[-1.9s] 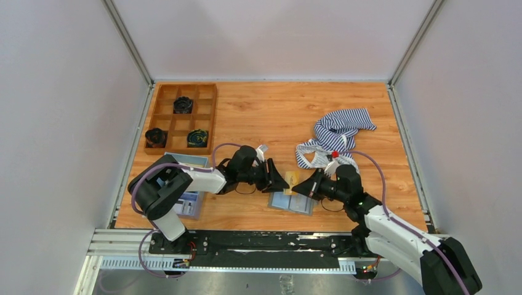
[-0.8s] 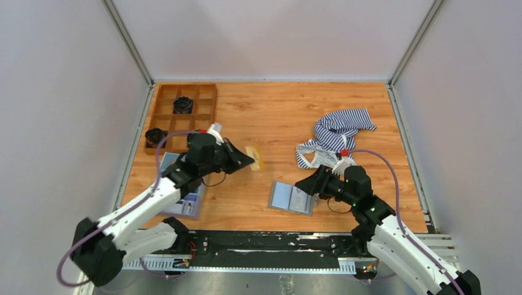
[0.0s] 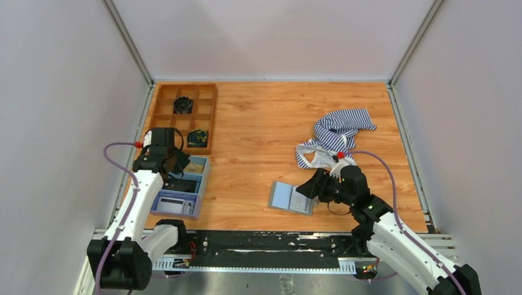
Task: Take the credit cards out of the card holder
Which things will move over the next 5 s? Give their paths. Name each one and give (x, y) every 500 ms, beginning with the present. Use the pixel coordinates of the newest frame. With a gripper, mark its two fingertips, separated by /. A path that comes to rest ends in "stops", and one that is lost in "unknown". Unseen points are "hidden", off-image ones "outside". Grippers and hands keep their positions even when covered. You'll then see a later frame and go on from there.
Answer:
robot's left gripper: (187, 161)/(187, 161) (186, 165)/(186, 165) (181, 161)/(181, 161) (187, 168)/(187, 168) (180, 164)/(185, 154) (230, 167)/(238, 162) (266, 187)/(275, 184) (271, 192)/(280, 190) (272, 193)/(281, 191) stops

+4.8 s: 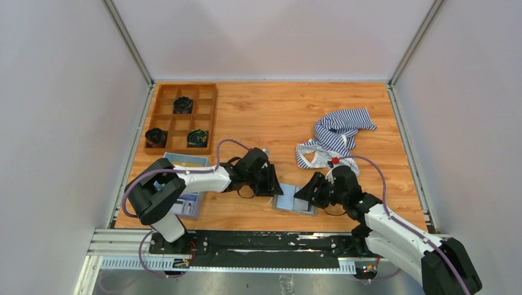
robot's left gripper: (275, 195)/(283, 193) (276, 193)/(283, 191) (266, 182)/(273, 179) (282, 189)/(289, 187) (282, 192)/(288, 191) (281, 194)/(287, 192) (279, 197)/(284, 196) (280, 196)/(285, 195) stops

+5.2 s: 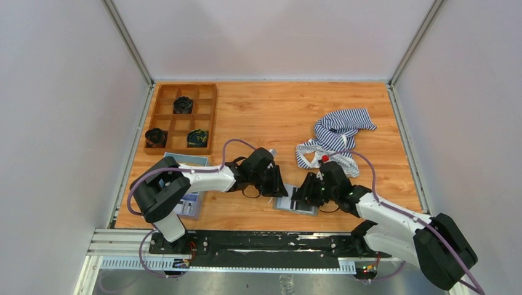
white card with black stripe: (293, 199) (293, 199) (293, 199) (294, 199) (295, 199) (296, 199) (299, 200) (302, 200) stops
robot's left gripper: (283, 195)/(287, 194) (282, 197)/(287, 196) (283, 198)/(287, 198) (283, 198)/(287, 198) (282, 199)/(286, 198) (282, 199)/(286, 198) (282, 198)/(286, 198) (280, 196)/(285, 195) (276, 185)/(284, 183) (276, 186)/(285, 184) (283, 194)/(292, 193)
robot's right gripper: (292, 197)/(298, 200) (292, 198)/(298, 200) (289, 198)/(294, 201) (292, 199)/(297, 202) (295, 201)/(297, 202) (297, 201)/(297, 201) (304, 204)/(304, 204) (308, 205)/(308, 205) (311, 199)/(311, 199) (310, 198)/(310, 198) (305, 199)/(314, 202)

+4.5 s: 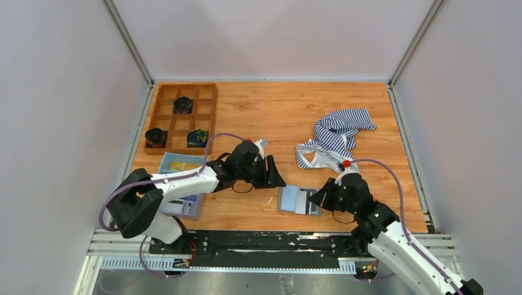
white card with black stripe: (303, 202) (303, 202) (302, 202) (299, 202) (297, 201) (298, 201) (299, 201) (300, 199) (300, 197) (300, 196) (299, 191)
robot's left gripper: (276, 186)/(285, 184) (283, 194)/(292, 193) (289, 196)/(294, 195) (290, 198)/(294, 197) (290, 198)/(295, 197) (290, 199)/(294, 198) (289, 198)/(293, 197) (288, 196)/(295, 194) stops
robot's right gripper: (310, 198)/(310, 198) (305, 199)/(314, 202) (304, 199)/(311, 203) (302, 199)/(309, 202) (299, 200)/(304, 203) (301, 202)/(303, 203) (303, 203)/(303, 203) (305, 199)/(305, 199) (305, 198)/(305, 198) (305, 197)/(305, 197) (304, 194)/(304, 194)

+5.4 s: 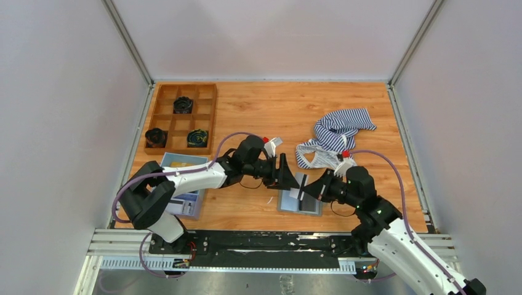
robot's left gripper: (290, 188)/(299, 186) (290, 184)/(297, 182) (290, 185)/(296, 184) (291, 185)/(294, 184) (292, 184)/(293, 184) (285, 187)/(290, 185) (281, 193)/(285, 191) (281, 192)/(286, 190) (283, 190)/(287, 189) (283, 189)/(288, 188) (286, 182)/(294, 180)

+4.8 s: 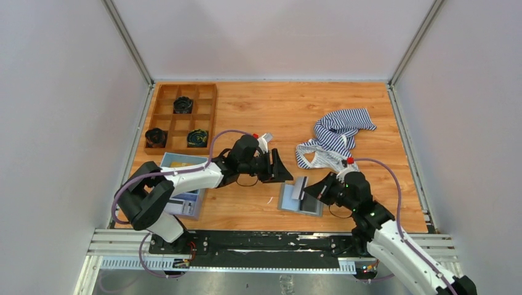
white card with black stripe: (299, 188) (297, 191) (295, 193) (299, 205) (299, 205) (299, 206) (298, 211) (297, 214) stops
robot's left gripper: (285, 180)/(293, 178) (286, 186)/(293, 184) (283, 191)/(292, 189) (284, 192)/(292, 190) (286, 202)/(294, 199) (287, 202)/(295, 198) (290, 199)/(297, 195) (291, 195)/(298, 191) (288, 203)/(295, 199) (292, 204)/(299, 200) (291, 207)/(298, 203)
robot's right gripper: (305, 189)/(305, 189) (302, 189)/(302, 189) (302, 189)/(302, 189) (301, 194)/(303, 196) (300, 196)/(308, 197) (295, 198)/(302, 198) (296, 203)/(301, 203) (297, 203)/(304, 203) stops

